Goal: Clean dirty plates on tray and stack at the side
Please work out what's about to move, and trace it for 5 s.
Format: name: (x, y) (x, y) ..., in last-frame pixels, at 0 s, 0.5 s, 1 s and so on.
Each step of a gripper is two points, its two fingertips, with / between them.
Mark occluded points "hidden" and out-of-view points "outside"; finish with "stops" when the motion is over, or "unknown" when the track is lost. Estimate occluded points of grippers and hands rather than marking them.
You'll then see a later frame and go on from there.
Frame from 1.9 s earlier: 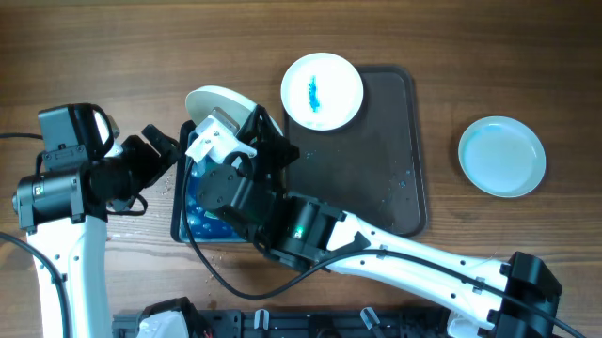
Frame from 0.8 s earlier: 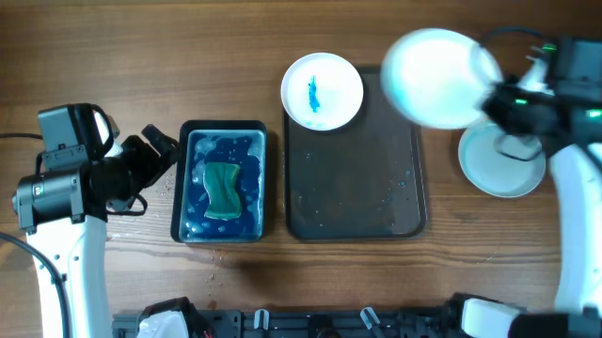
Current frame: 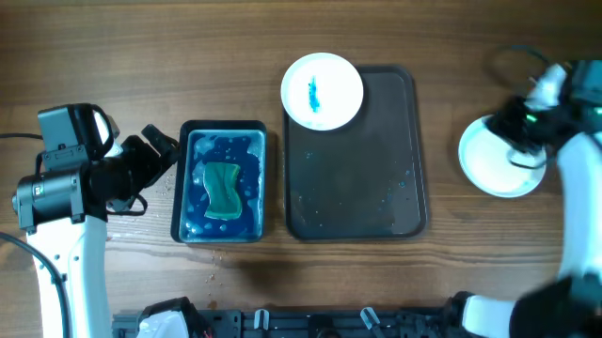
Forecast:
white plate with blue smear: (322, 91) (322, 91) (316, 98) (350, 117) (352, 162) (349, 173) stops
robot's left gripper: (142, 181)/(177, 146) (142, 181)/(177, 146) (142, 181)/(177, 146) (142, 181)/(177, 146) (142, 179)/(177, 143) (180, 181)/(215, 158) (228, 209)/(234, 207) (216, 206)/(235, 198) (209, 183)/(230, 175) (211, 181)/(223, 176) (206, 189)/(228, 182)
robot's right gripper: (481, 118)/(497, 128) (362, 83)/(386, 79) (352, 100)/(352, 100) (394, 106)/(395, 106) (396, 171)/(396, 171) (390, 151)/(404, 153) (397, 153)/(413, 154) (397, 154)/(414, 155) (397, 154)/(414, 155) (398, 157)/(414, 158) (401, 155)/(423, 157)

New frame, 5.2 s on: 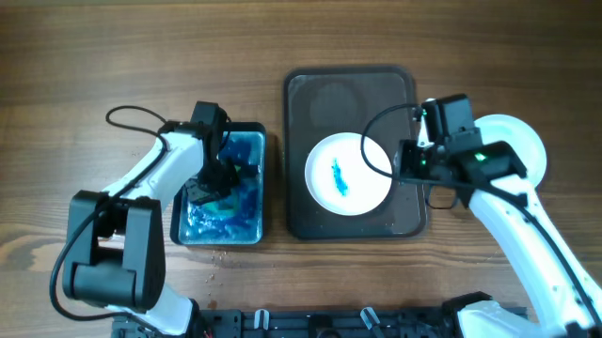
white plate with blue smear: (348, 174) (348, 174) (348, 174) (348, 173) (345, 172) (346, 170) (349, 167) (352, 164) (355, 161) (352, 160) (346, 161)
green sponge: (221, 191) (250, 162) (278, 134) (319, 138) (332, 161) (348, 161) (366, 161) (370, 162) (374, 163) (356, 154) (334, 137)
robot's left gripper: (222, 197)/(223, 196) (218, 180)/(218, 180) (231, 138)/(231, 138) (332, 146)/(332, 146) (315, 172)/(315, 172) (339, 159)/(340, 159) (361, 187)/(361, 187) (320, 176)/(320, 176) (361, 164)/(361, 164) (364, 164)/(364, 164) (318, 148)/(319, 148)
robot's right gripper: (396, 159)/(418, 161) (390, 163)/(407, 164) (386, 174)/(386, 174) (386, 174)/(387, 174) (387, 175)/(387, 175) (386, 177)/(386, 177) (387, 177)/(388, 177) (385, 177)/(386, 177) (391, 175)/(392, 175) (389, 174)/(389, 174) (385, 175)/(385, 175)

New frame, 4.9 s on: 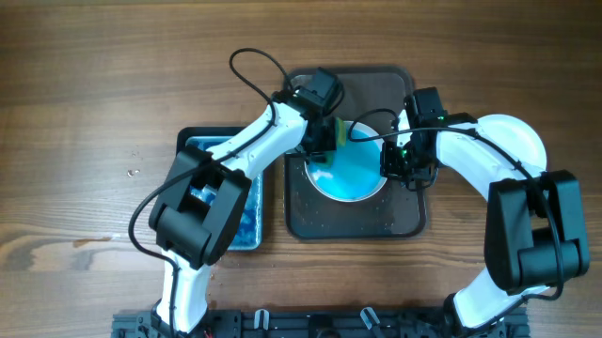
white plate with blue smear: (346, 161) (347, 161) (345, 164) (344, 167) (344, 165) (348, 165) (347, 169) (347, 167) (352, 163) (322, 156) (252, 154)
green sponge: (329, 142) (352, 120) (342, 140) (331, 159) (339, 155) (365, 159) (333, 157) (261, 145) (226, 187) (225, 192) (225, 192)
robot's left gripper: (318, 148)/(318, 148) (350, 129)/(350, 128) (369, 167)/(370, 167) (330, 176)/(330, 176) (324, 152)/(324, 152) (377, 170)/(377, 170) (326, 176)/(326, 176) (245, 148)/(245, 148) (223, 197)/(229, 194) (172, 167)/(212, 142) (109, 174)/(148, 132)
robot's right gripper: (385, 175)/(385, 175) (385, 175)/(386, 175) (385, 175)/(386, 175) (383, 177)/(384, 177) (383, 176)/(384, 176) (388, 176)/(388, 176) (386, 177)/(387, 177) (385, 171)/(385, 171) (396, 181)/(396, 181) (378, 141)/(379, 141) (285, 139)/(285, 138)

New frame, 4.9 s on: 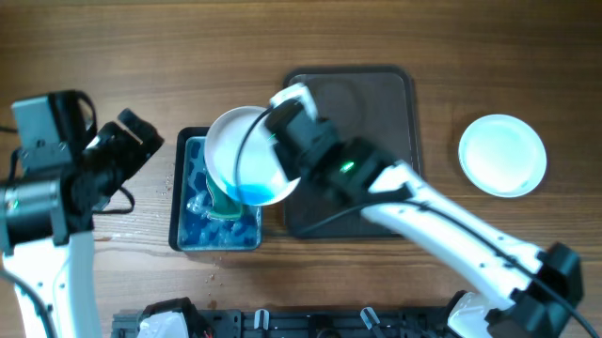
white plate with blue smear: (254, 156) (247, 150) (239, 143) (235, 139) (236, 138) (237, 137) (240, 143) (341, 128) (495, 108) (454, 143) (316, 133)
robot's right gripper: (295, 135)/(295, 135) (274, 138)/(275, 137) (258, 131)/(259, 130) (255, 127)/(255, 127) (254, 127)/(254, 127) (262, 123)/(262, 123) (265, 136)/(266, 135) (374, 88)/(375, 88) (538, 155)/(538, 155) (500, 147)/(500, 148) (357, 122)/(357, 122)

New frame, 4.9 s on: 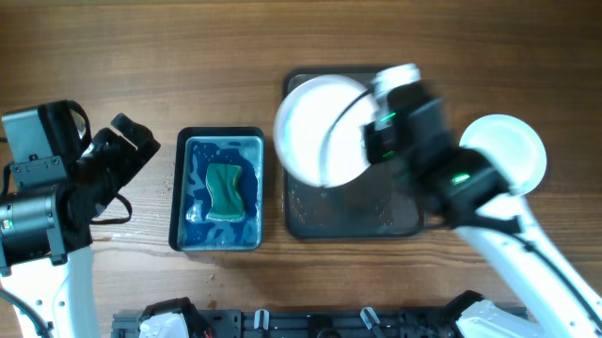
white plate with blue smear: (328, 131) (239, 150) (237, 137) (240, 139) (255, 136) (316, 102) (465, 106) (495, 155) (500, 166) (499, 169) (490, 193)
robot's right gripper: (375, 115)/(376, 115) (274, 129)/(275, 129) (255, 129)/(255, 129) (252, 127)/(252, 127) (272, 141)/(272, 141) (370, 95)/(371, 95) (536, 162)/(536, 163) (530, 152)/(541, 174) (495, 170)/(495, 171) (471, 190)/(471, 190) (472, 183)/(473, 184)

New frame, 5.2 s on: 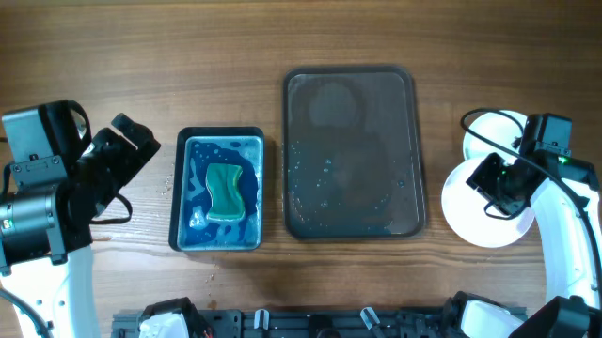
white plate: (507, 151) (507, 151) (507, 151) (507, 151) (507, 151) (507, 151) (507, 151) (507, 151) (504, 147) (497, 140) (495, 137)
white plate with blue smear: (487, 203) (487, 205) (535, 208) (583, 212) (588, 218) (592, 222) (592, 222) (589, 225) (574, 223) (550, 187) (530, 122)
pale blue plate: (506, 153) (506, 153) (506, 153) (506, 153) (506, 153) (506, 153) (506, 153) (506, 153) (503, 149) (497, 142) (494, 139)
robot's right gripper: (472, 180)/(490, 195) (533, 184)/(549, 209) (526, 208)/(532, 217) (535, 202)/(535, 202) (547, 204)/(553, 224) (565, 233)/(566, 256) (571, 249)/(573, 265) (570, 259)/(572, 269) (567, 264)/(567, 265) (575, 233)/(575, 234) (555, 161)/(555, 162)

